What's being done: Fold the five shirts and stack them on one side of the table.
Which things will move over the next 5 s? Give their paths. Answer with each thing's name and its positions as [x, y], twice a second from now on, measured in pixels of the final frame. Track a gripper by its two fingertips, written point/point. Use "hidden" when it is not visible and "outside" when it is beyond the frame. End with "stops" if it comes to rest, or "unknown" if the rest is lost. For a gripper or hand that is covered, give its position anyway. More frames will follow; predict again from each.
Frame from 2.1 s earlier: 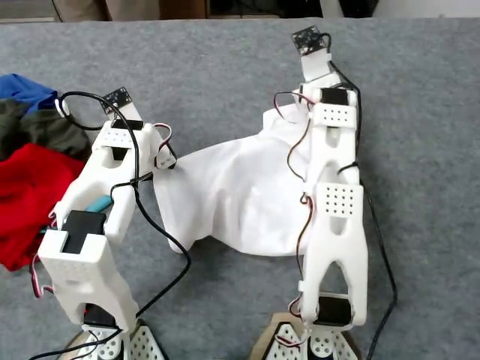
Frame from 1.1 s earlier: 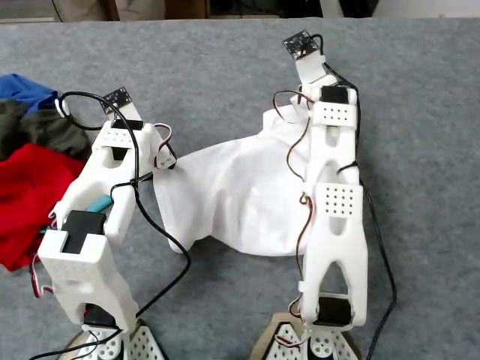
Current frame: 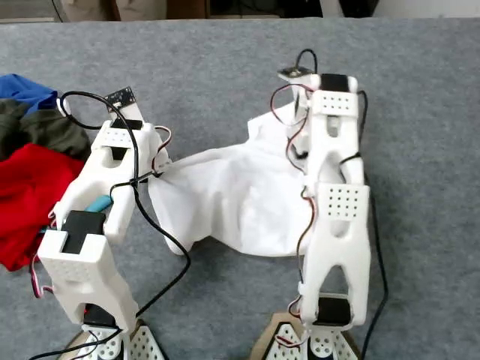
white printed t-shirt: [251, 191] [254, 199] [254, 198] [254, 198] [254, 198] [254, 198] [254, 198] [253, 180] [258, 150] [277, 144] [279, 204]
left gripper: [153, 175]/[158, 174] [151, 177]/[156, 175] [150, 178]/[155, 177] [150, 178]/[155, 177] [150, 178]/[155, 177] [150, 178]/[155, 177] [150, 178]/[155, 177] [143, 153]/[150, 151] [115, 104]/[125, 100] [69, 77]/[85, 72] [62, 151]/[78, 145]
right gripper: [299, 157]/[308, 154] [310, 181]/[320, 178] [327, 144]/[348, 142] [311, 132]/[335, 129] [301, 128]/[326, 125] [299, 129]/[323, 126] [302, 132]/[319, 129] [320, 98]/[330, 95] [375, 55]/[385, 53] [462, 75]/[464, 79] [478, 113]/[478, 119]

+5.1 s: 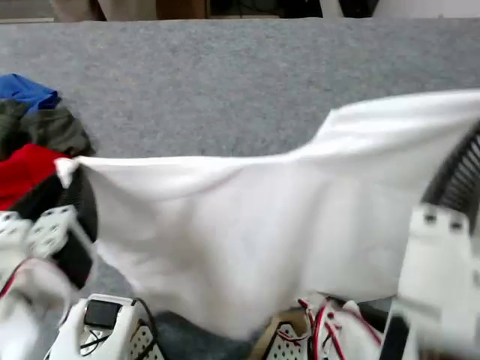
white printed t-shirt: [279, 219] [269, 174] [248, 136] [244, 142] [245, 158] [249, 155] [259, 172] [273, 178] [289, 164] [251, 130] [239, 146]
left gripper: [62, 171]/[78, 165] [118, 120]/[130, 118] [113, 74]/[125, 71] [116, 83]/[127, 81] [121, 106]/[132, 104] [102, 90]/[114, 89] [60, 83]/[76, 81] [66, 94]/[83, 91] [107, 102]/[122, 100] [106, 43]/[119, 41] [112, 60]/[122, 58]
right gripper: [478, 121]/[478, 128] [390, 4]/[407, 2] [361, 3]/[374, 1] [355, 27]/[368, 24] [355, 59]/[369, 54] [380, 63]/[396, 60] [446, 139]/[453, 143] [471, 132]/[478, 136] [456, 29]/[475, 29] [398, 5]/[413, 4] [338, 47]/[351, 43]

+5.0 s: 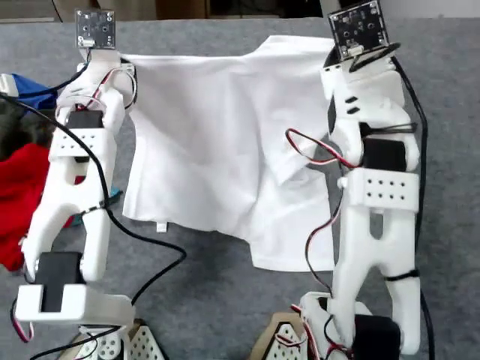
white printed t-shirt: [239, 146] [235, 134] [244, 122] [243, 139] [256, 148] [274, 131] [280, 155] [285, 180] [287, 195] [281, 195] [276, 196]
left gripper: [112, 60]/[122, 58] [105, 50]/[116, 48] [117, 47]/[129, 45] [120, 66]/[132, 64] [120, 95]/[132, 94] [83, 58]/[100, 57] [77, 90]/[94, 90] [71, 123]/[88, 122] [64, 139]/[81, 138] [54, 132]/[73, 129] [45, 124]/[64, 121]
right gripper: [338, 47]/[351, 43] [333, 26]/[346, 23] [348, 7]/[362, 5] [340, 31]/[354, 27] [371, 50]/[386, 47] [451, 22]/[471, 21] [459, 52]/[474, 52] [467, 82]/[477, 84] [473, 101]/[478, 104] [475, 103]/[478, 108] [478, 106]/[478, 112]

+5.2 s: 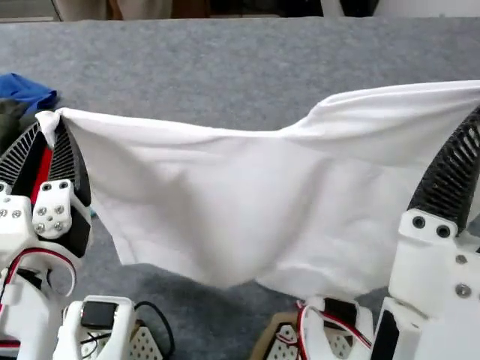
white printed t-shirt: [274, 196] [285, 160] [253, 129] [238, 123] [228, 119] [228, 117] [227, 115] [236, 135] [247, 156] [249, 158] [247, 160]
left gripper: [41, 121]/[61, 117] [64, 119]/[83, 115] [32, 102]/[49, 97] [48, 85]/[64, 81] [65, 72]/[79, 68] [84, 65]/[98, 62] [103, 58]/[116, 56] [118, 94]/[130, 93] [132, 138]/[142, 138] [141, 166]/[152, 166] [140, 180]/[150, 180]
right gripper: [478, 107]/[478, 114] [473, 33]/[478, 35] [384, 0]/[408, 0] [354, 0]/[373, 0] [336, 1]/[351, 1] [334, 4]/[346, 2] [331, 7]/[342, 3] [339, 42]/[349, 38] [349, 77]/[359, 73] [354, 87]/[364, 83] [348, 120]/[357, 117]

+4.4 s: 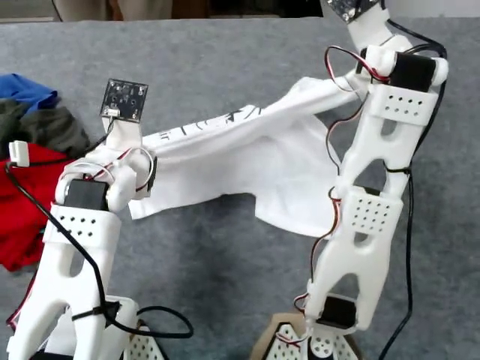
white printed t-shirt: [249, 157] [248, 160] [246, 162] [245, 165] [243, 166] [243, 167] [237, 169] [237, 169] [231, 166] stops
left gripper: [142, 164]/[152, 164] [140, 178]/[151, 178] [139, 191]/[149, 191] [138, 205]/[147, 205] [138, 221]/[146, 221] [137, 213]/[166, 206] [109, 155]/[126, 151] [131, 157]/[143, 151] [111, 151]/[122, 146] [112, 127]/[126, 121] [119, 136]/[132, 130]
right gripper: [355, 80]/[365, 76] [349, 113]/[359, 110] [343, 147]/[352, 144] [337, 180]/[346, 178] [333, 193]/[342, 191] [333, 193]/[355, 184] [340, 133]/[362, 124] [305, 122]/[326, 117] [315, 119]/[331, 115] [311, 106]/[328, 102] [304, 112]/[322, 108]

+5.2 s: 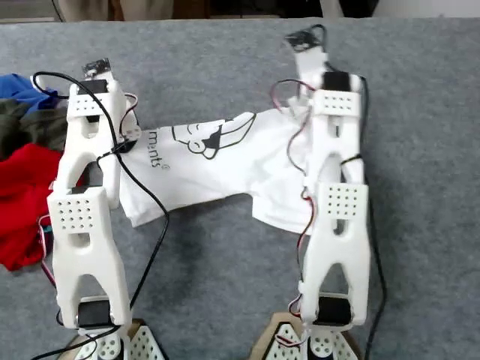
white printed t-shirt: [230, 164] [227, 160] [227, 160] [227, 160] [227, 160] [227, 160] [227, 162] [227, 164] [223, 160] [219, 155] [216, 152]
left gripper: [121, 151]/[133, 146] [115, 139]/[127, 133] [111, 126]/[125, 120] [110, 165]/[125, 160] [97, 192]/[111, 185] [89, 199]/[103, 190] stops
right gripper: [303, 122]/[321, 118] [315, 112]/[333, 108] [314, 103]/[333, 98] [308, 158]/[326, 149] [296, 214]/[314, 206] [281, 234]/[300, 231] [276, 230]/[292, 230] [277, 227]/[286, 226] [275, 189]/[283, 189] [273, 144]/[281, 143] [271, 116]/[280, 115]

